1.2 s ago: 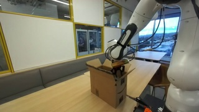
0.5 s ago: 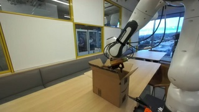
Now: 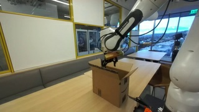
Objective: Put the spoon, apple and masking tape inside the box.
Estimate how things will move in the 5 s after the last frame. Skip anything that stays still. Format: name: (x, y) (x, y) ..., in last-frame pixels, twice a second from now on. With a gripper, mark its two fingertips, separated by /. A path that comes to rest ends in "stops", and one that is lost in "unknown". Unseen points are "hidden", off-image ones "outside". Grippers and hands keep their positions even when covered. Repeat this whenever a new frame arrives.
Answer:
open cardboard box: (111, 83) (111, 83) (111, 83) (111, 83) (111, 83) (111, 83) (111, 83) (114, 80) (115, 77) (117, 74) (119, 71)
gripper: (114, 66)/(106, 69) (106, 59)/(97, 62) (99, 63)/(89, 66) (95, 79)/(85, 83) (96, 96)/(87, 103) (100, 98)/(95, 107) (106, 96)/(102, 106) (112, 92)/(107, 100) (121, 86)/(115, 92) (126, 83)/(120, 87) (124, 80)/(117, 84)

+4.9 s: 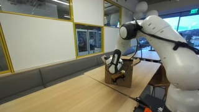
gripper: (124, 81)/(118, 84) (123, 79)/(117, 82) (123, 78)/(117, 81) (118, 72)/(111, 75) (114, 64)/(107, 67) (114, 58)/(107, 60) (115, 56)/(110, 57) (117, 56)/(113, 56) (114, 55)/(111, 56) (112, 55)/(109, 56) (112, 56)/(109, 57)

